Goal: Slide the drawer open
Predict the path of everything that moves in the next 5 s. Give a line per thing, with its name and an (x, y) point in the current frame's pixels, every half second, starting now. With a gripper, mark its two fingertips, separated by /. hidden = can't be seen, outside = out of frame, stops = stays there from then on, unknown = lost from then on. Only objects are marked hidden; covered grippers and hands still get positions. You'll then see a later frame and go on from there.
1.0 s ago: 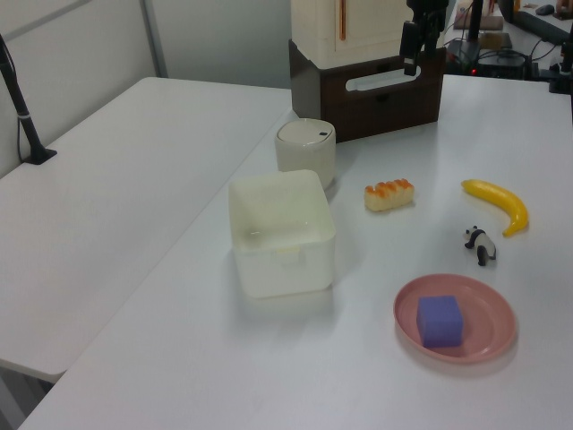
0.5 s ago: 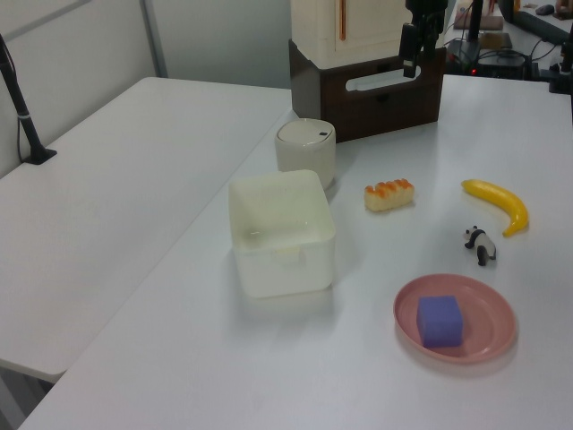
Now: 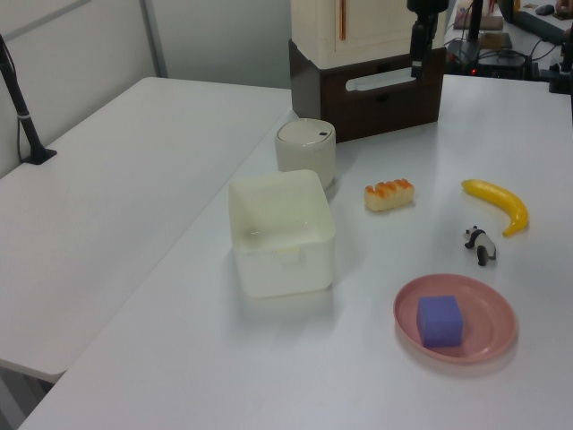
gripper: (425, 58)/(416, 76) (426, 55)/(428, 72) (411, 58)/(416, 79) (396, 68)/(405, 92) (387, 72)/(398, 97) (385, 80)/(393, 95) (386, 81)/(391, 93) (387, 84)/(389, 88) (388, 85)/(389, 88) (395, 92)/(397, 95) (400, 97)/(401, 100)

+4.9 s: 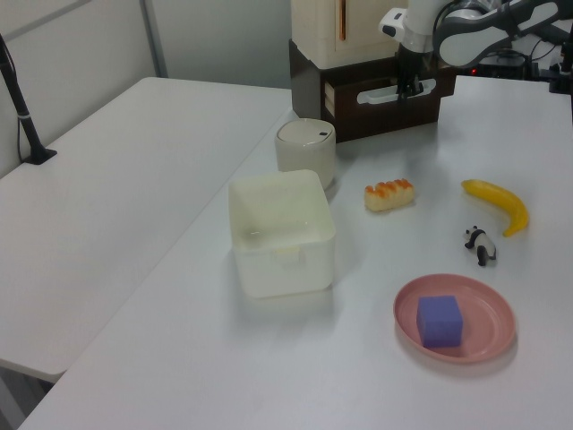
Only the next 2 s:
gripper: (400, 96)/(401, 100) (400, 95)/(403, 102) (400, 85)/(404, 108) (407, 87)/(401, 108) (423, 77)/(411, 95)

